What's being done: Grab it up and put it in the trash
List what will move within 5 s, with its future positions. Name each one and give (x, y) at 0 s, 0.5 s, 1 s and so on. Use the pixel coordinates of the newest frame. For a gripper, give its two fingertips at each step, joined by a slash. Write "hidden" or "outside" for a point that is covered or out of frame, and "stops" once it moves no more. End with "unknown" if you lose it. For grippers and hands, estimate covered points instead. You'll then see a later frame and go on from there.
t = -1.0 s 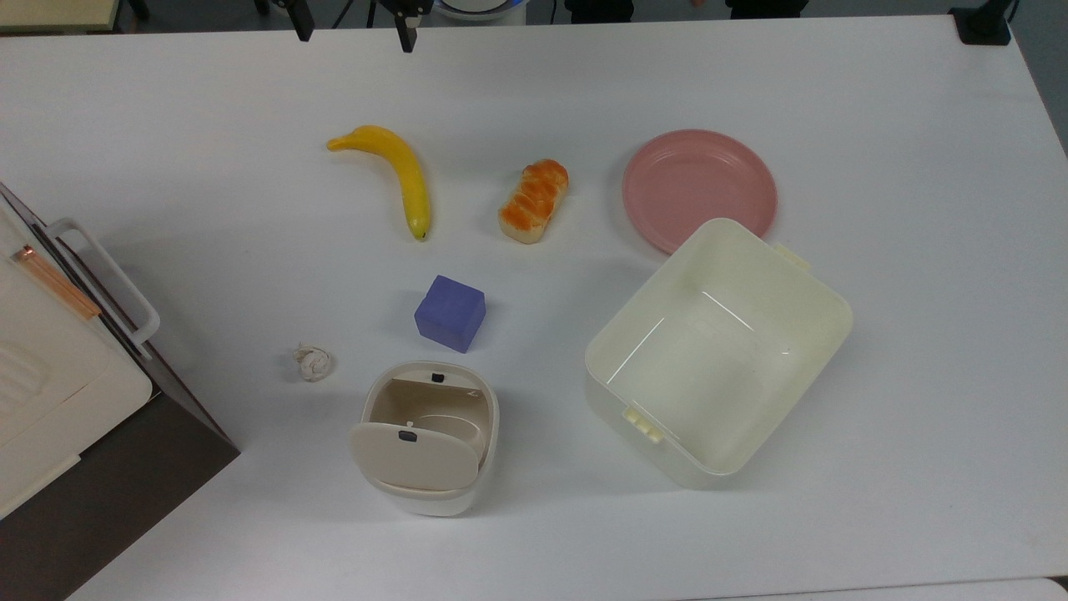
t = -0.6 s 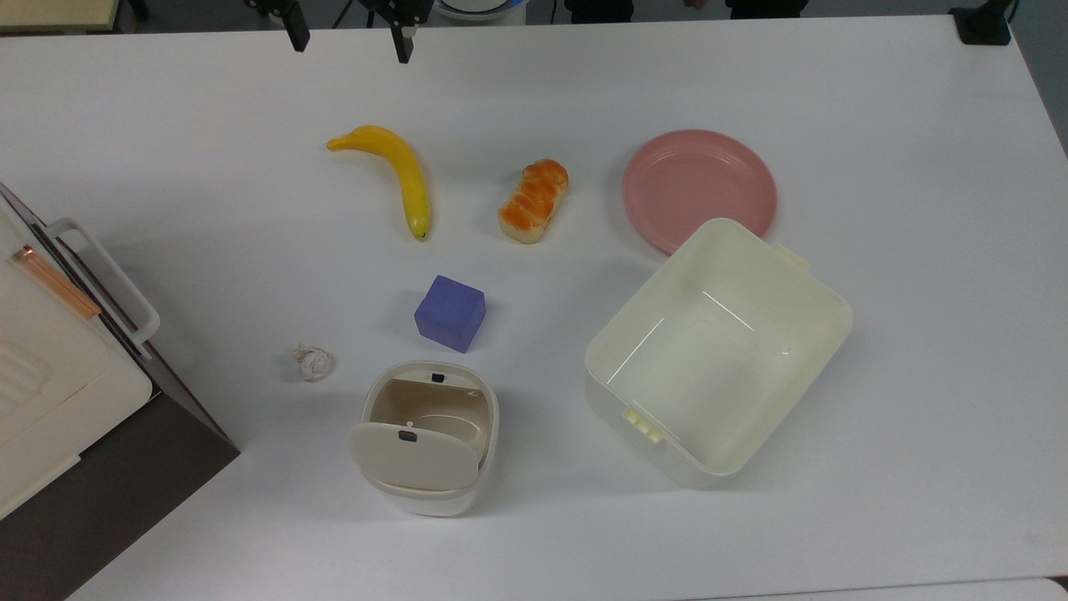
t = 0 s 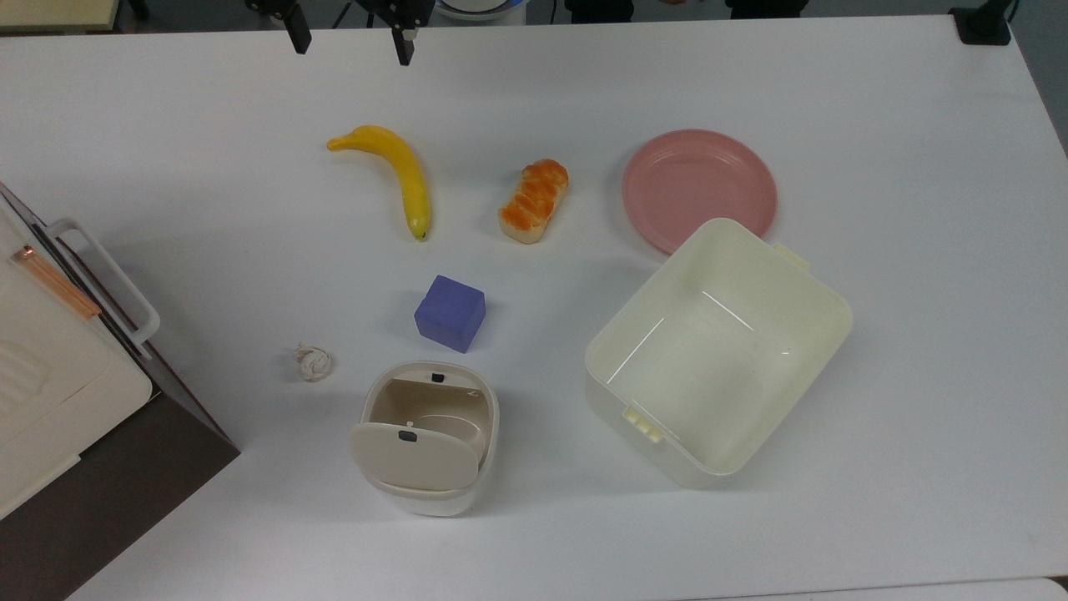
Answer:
gripper: (307, 48)/(401, 59) (309, 60)/(402, 71) (305, 62)/(398, 74) (304, 68)/(396, 83) (304, 122)/(391, 151) (287, 218)/(368, 256) (278, 271)/(351, 309) (267, 318)/(331, 365) (281, 336)/(344, 381) (285, 347)/(325, 376) (284, 357)/(299, 368)

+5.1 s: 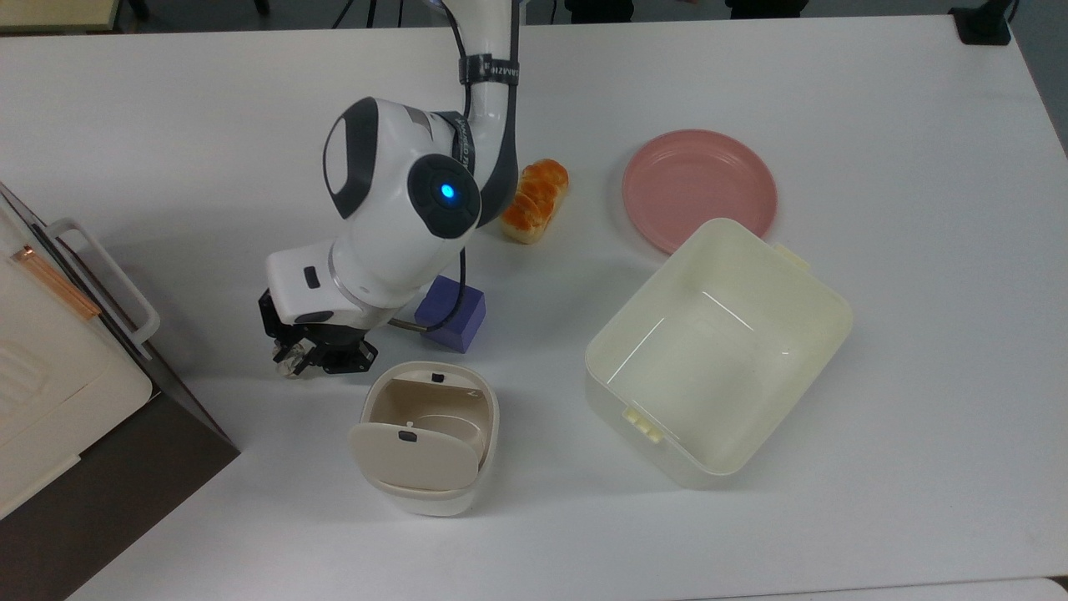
crumpled white paper ball: (295, 359) (294, 277) (344, 240) (406, 329) (406, 383) (407, 421) (443, 425) (451, 433) stops
gripper: (282, 357)/(297, 367) (266, 248)/(287, 251) (322, 238)/(342, 244) (391, 321)/(407, 332) (389, 372)/(402, 385) (383, 353)/(431, 401) (402, 222)/(489, 249) (301, 91)/(397, 112) (285, 15)/(383, 22) (335, 38)/(430, 44) (335, 31)/(430, 37)

